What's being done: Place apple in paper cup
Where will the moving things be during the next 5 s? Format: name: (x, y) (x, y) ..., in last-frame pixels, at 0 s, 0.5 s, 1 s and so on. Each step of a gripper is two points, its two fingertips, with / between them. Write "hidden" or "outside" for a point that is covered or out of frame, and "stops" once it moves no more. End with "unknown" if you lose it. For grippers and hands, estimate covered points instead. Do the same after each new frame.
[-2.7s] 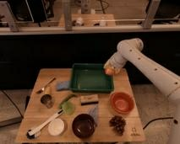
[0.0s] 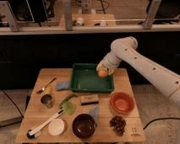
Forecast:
red-orange apple: (103, 73) (102, 75) (98, 78) (93, 80) (89, 82) (86, 83) stops
robot's right gripper: (104, 73)/(103, 73) (102, 76)/(101, 75) (100, 79)/(99, 79) (93, 82)/(92, 82) (87, 84)/(85, 84) (87, 84)/(85, 84) (85, 85)/(84, 85) (84, 86)/(83, 86) (85, 86)/(83, 86) (84, 87)/(83, 87) (84, 88)/(83, 88)

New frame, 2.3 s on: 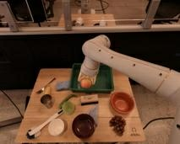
robot's right gripper: (87, 83)/(85, 83) (85, 85)/(83, 85) (86, 86)/(85, 85) (85, 86)/(83, 86) (83, 87)/(82, 87) (85, 87)/(83, 87) (84, 86)/(83, 86) (85, 86)/(83, 86) (86, 86)/(84, 86) stops

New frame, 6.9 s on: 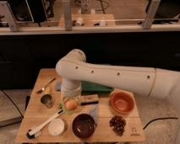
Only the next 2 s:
red-orange apple: (71, 105) (62, 113) (57, 120) (55, 123) (54, 124)
robot's right gripper: (71, 105)/(70, 105) (62, 113)/(61, 113) (57, 121)/(55, 121) (56, 125)/(53, 124) (61, 126)/(43, 125)

